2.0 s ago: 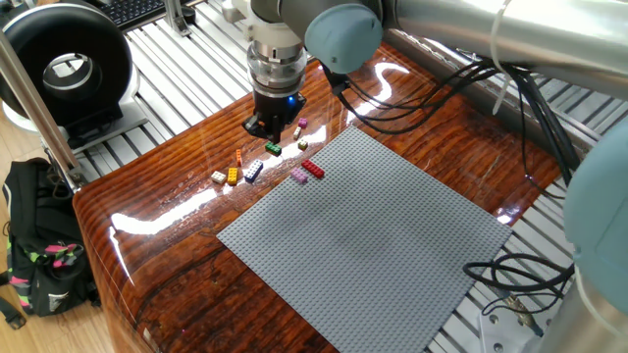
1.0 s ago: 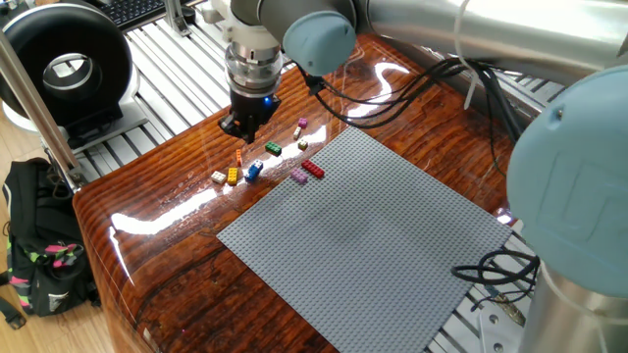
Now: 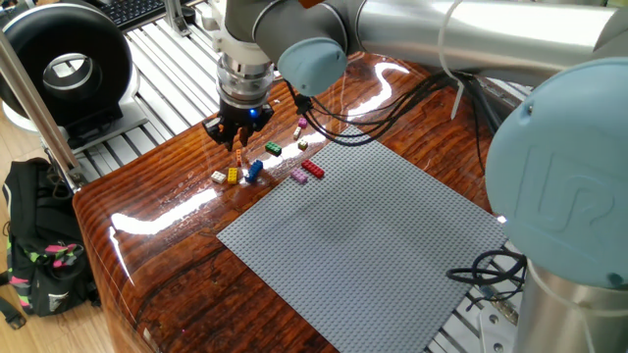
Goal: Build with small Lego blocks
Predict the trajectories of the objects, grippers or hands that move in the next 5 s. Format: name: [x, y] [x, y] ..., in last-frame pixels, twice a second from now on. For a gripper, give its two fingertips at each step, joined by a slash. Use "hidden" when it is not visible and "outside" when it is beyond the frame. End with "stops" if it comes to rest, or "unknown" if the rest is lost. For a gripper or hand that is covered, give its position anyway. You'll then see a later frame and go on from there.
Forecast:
orange Lego brick: [238, 157] [238, 157] [238, 157] [238, 157] [239, 157] [240, 158] [240, 158] [246, 145] [254, 145] [284, 169] [286, 178]
gripper: [228, 149]/[243, 144] [230, 153]/[245, 148] [232, 157]/[246, 153] [233, 159]/[247, 155] [234, 159]/[246, 156] [237, 159]/[245, 156] [239, 155]/[245, 153] [246, 147]/[247, 146] [266, 150]/[267, 149] [282, 166]/[283, 165] [285, 178]/[285, 177]

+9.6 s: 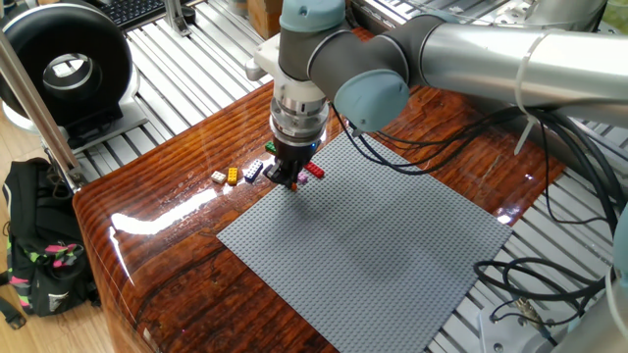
gripper: [290, 185]/[290, 184] [290, 185]/[290, 184] [291, 184]/[291, 184] [290, 184]/[291, 184] [290, 184]/[290, 184] [289, 184]/[290, 184] [289, 184]/[290, 184] [291, 184]/[292, 184] [285, 190]/[299, 178] [285, 187]/[296, 178] [275, 164]/[276, 164]

